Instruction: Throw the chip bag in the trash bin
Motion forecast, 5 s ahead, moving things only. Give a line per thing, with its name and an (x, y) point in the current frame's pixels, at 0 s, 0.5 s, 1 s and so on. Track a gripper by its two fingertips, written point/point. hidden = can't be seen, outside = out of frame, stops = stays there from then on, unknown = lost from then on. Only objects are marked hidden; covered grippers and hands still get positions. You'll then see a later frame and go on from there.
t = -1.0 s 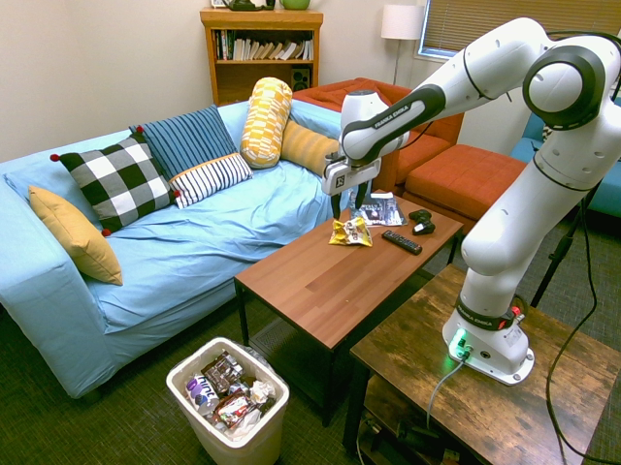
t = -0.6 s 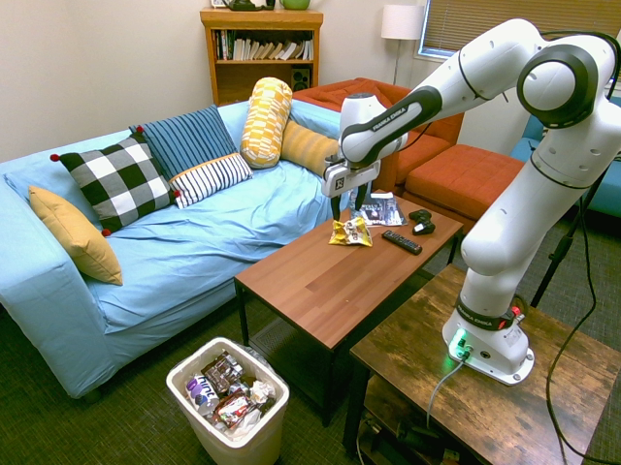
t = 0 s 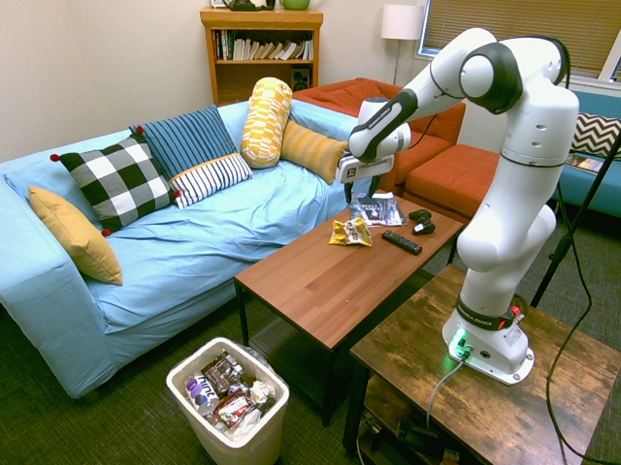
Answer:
yellow chip bag: (350, 232) (350, 232) (350, 232) (350, 232) (350, 232) (351, 232) (353, 232) (334, 226) (308, 218) (267, 249) (240, 310)
robot gripper: (348, 202)/(370, 197) (340, 206)/(360, 200) (337, 219)/(354, 213) (338, 226)/(354, 219) (339, 233)/(353, 225) (342, 234)/(352, 227) (345, 233)/(350, 229) (328, 226)/(330, 224) (302, 218)/(305, 216) (259, 249)/(262, 247) (230, 309)/(233, 307)

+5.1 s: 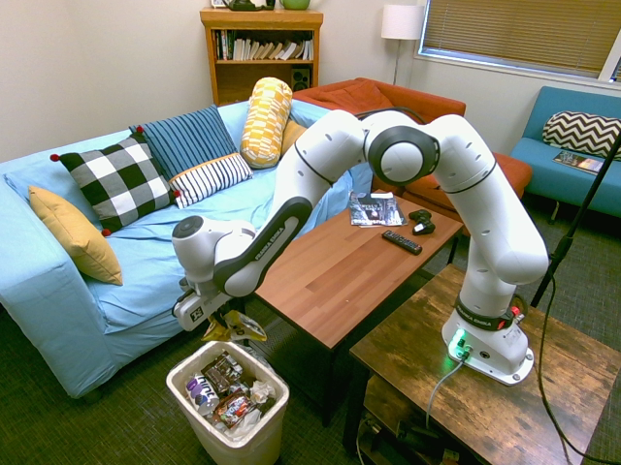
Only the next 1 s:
robot gripper: (223, 326)/(226, 325) (218, 332)/(226, 324) (213, 336)/(226, 324)

